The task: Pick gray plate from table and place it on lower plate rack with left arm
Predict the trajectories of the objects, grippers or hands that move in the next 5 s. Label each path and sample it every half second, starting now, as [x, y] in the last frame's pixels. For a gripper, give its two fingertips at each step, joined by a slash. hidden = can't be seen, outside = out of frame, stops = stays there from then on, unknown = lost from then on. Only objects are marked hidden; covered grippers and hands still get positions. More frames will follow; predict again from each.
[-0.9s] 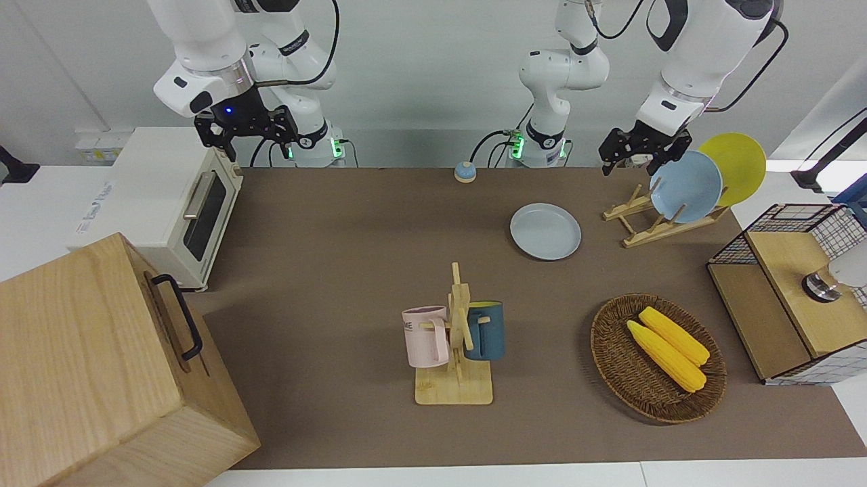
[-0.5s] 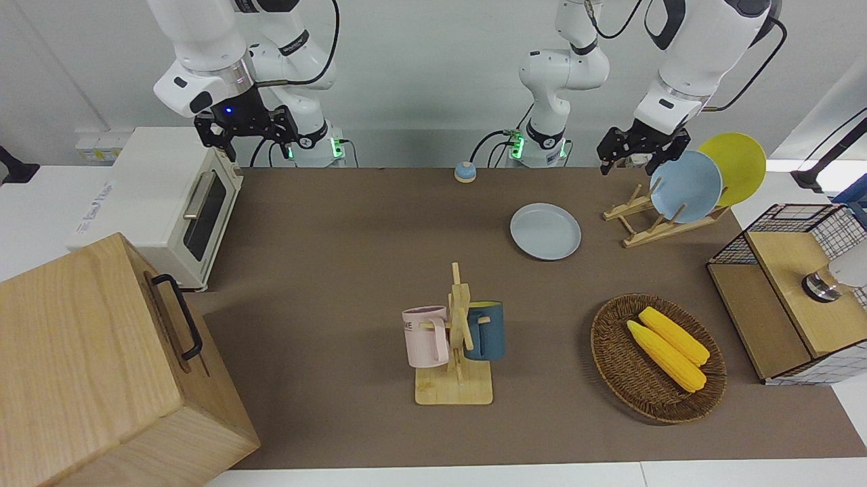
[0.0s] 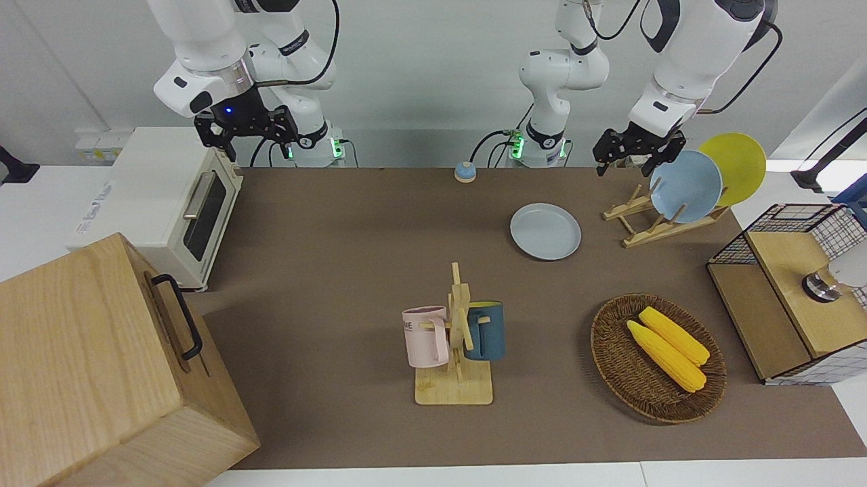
right gripper: [600, 176]/[645, 176] [601, 173]/[646, 173] [593, 176]/[636, 176] [584, 185]/[626, 185] [577, 203]/[616, 202] [569, 217]/[605, 216] [562, 228]/[596, 228] [563, 230]/[593, 229] [569, 230]/[587, 229] [575, 230]/[581, 230] [584, 224]/[589, 224]

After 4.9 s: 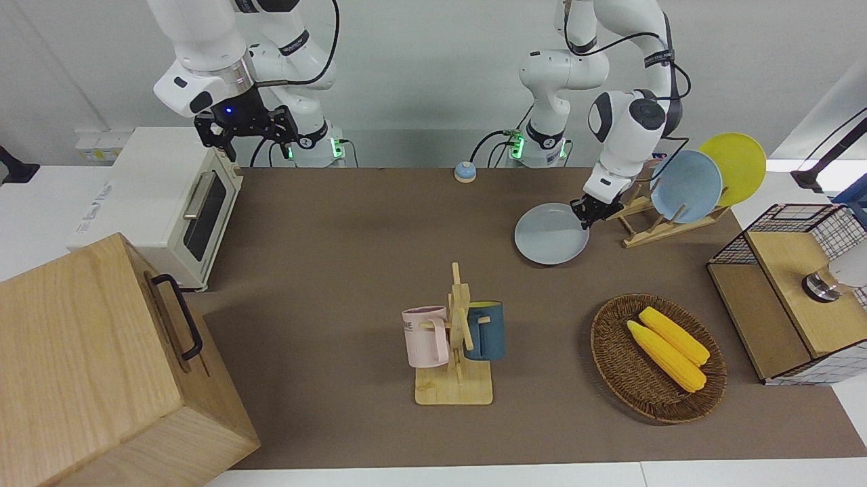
gray plate: [551, 234] [563, 208] [572, 187] [599, 186] [626, 185] [647, 188] [651, 198] [647, 204] stops
right gripper: [583, 227]/[587, 227] [597, 201]/[601, 201] [607, 179]/[611, 179] [631, 172]/[635, 172] [656, 166]/[660, 166] [673, 166]/[677, 166] [673, 175]/[677, 175] [669, 180]/[673, 180] [657, 182]/[668, 181] [632, 185]/[658, 180] [607, 188]/[649, 180]

